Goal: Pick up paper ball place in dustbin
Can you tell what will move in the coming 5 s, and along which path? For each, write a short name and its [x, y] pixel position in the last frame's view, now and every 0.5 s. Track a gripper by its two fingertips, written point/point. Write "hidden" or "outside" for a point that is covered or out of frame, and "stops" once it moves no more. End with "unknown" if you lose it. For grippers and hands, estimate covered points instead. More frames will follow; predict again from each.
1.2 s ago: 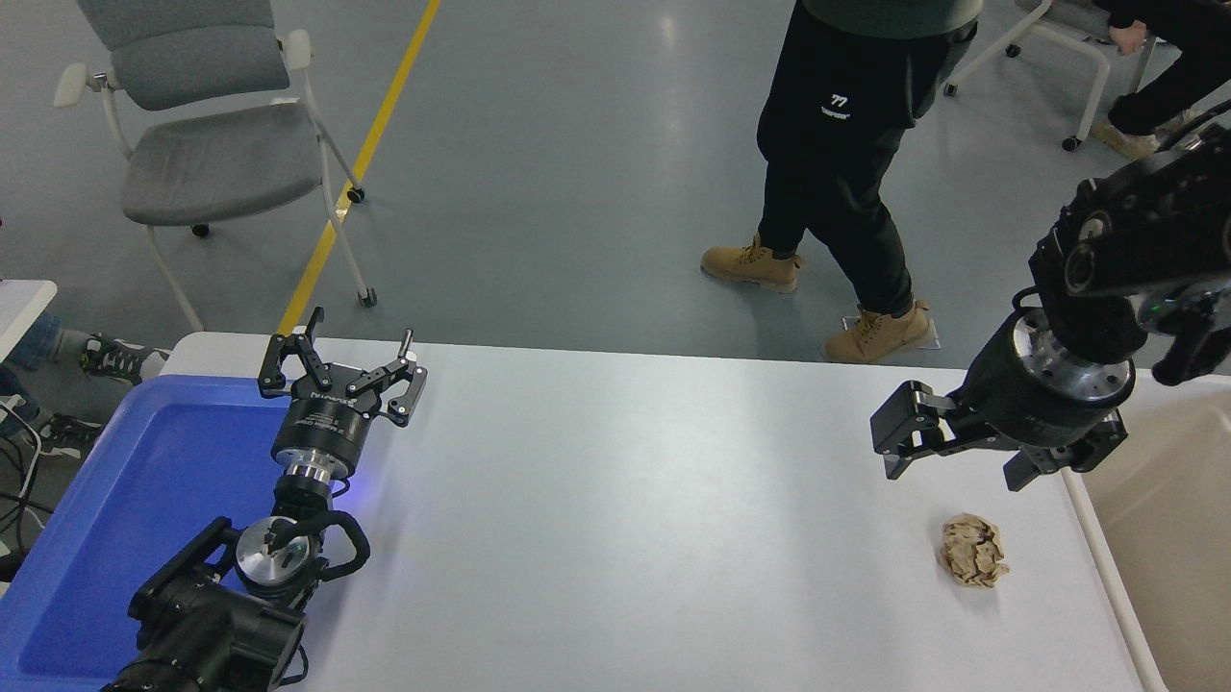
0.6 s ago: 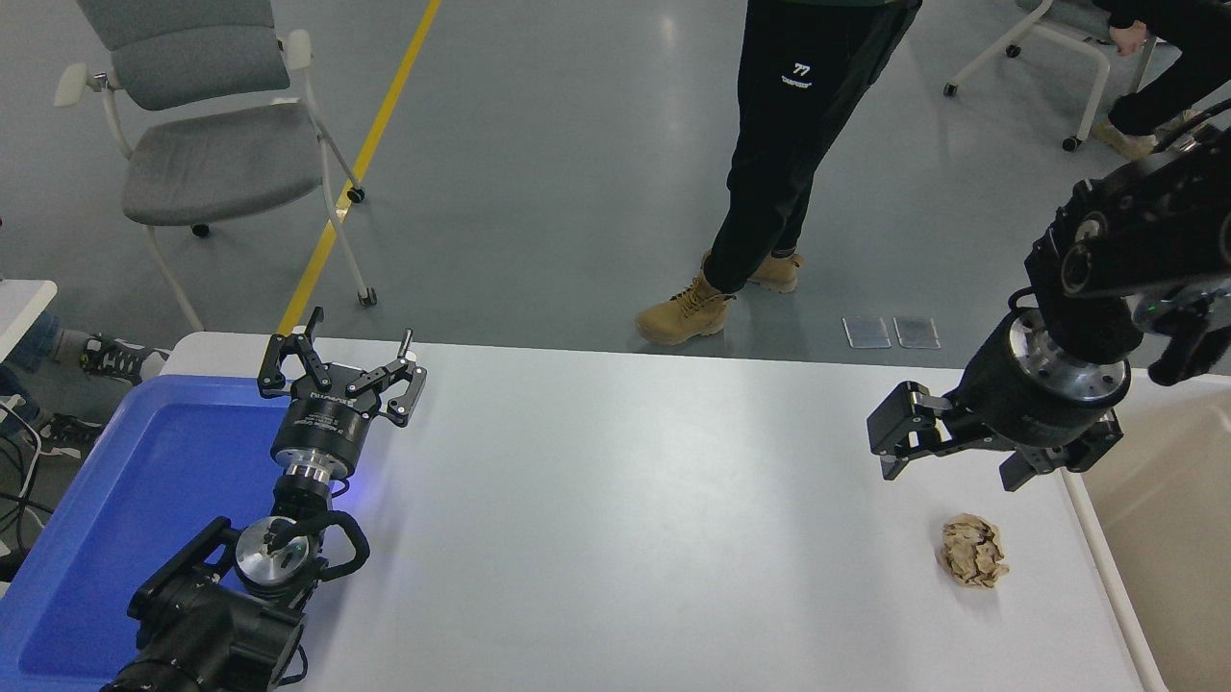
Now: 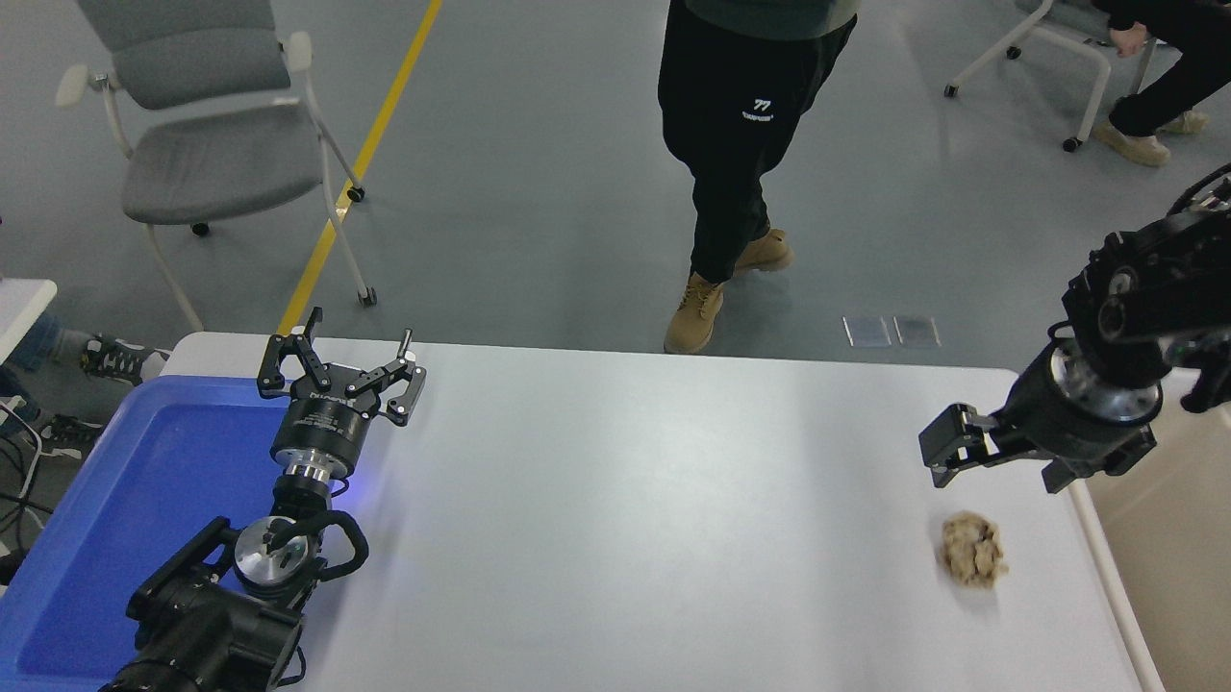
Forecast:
crumpled brown paper ball: [973, 552] [973, 552] [973, 552] [985, 553] [999, 544] [999, 540] [1010, 503] [1063, 403] [1152, 262] [1229, 188] hidden
robot's right gripper: [939, 478]/[1043, 485] [957, 492]/[1044, 490] [973, 519]/[1056, 516] [964, 535]/[1045, 533] [974, 541]/[1033, 540] [1004, 543]/[1004, 543] [995, 528]/[995, 528] [1064, 402]/[1064, 402] [1154, 259]/[1154, 259] outside outside

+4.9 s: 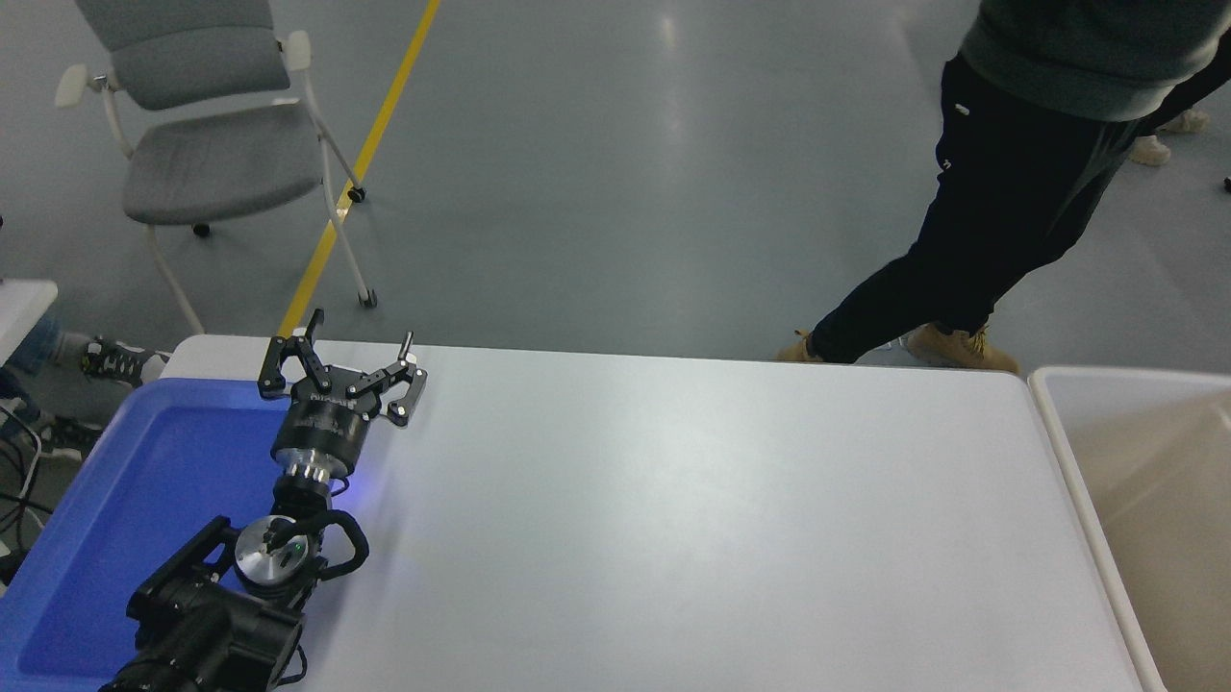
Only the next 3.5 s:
crumpled brown paper ball: hidden hidden [1192, 464] [1175, 498] [1175, 498] hidden hidden hidden
robot's right gripper: outside outside [1203, 474]/[1201, 482] [1197, 476]/[1177, 547] [1215, 456]/[1192, 528] [1186, 385]/[1128, 442] [1050, 290]/[980, 336] [929, 265]/[863, 309]

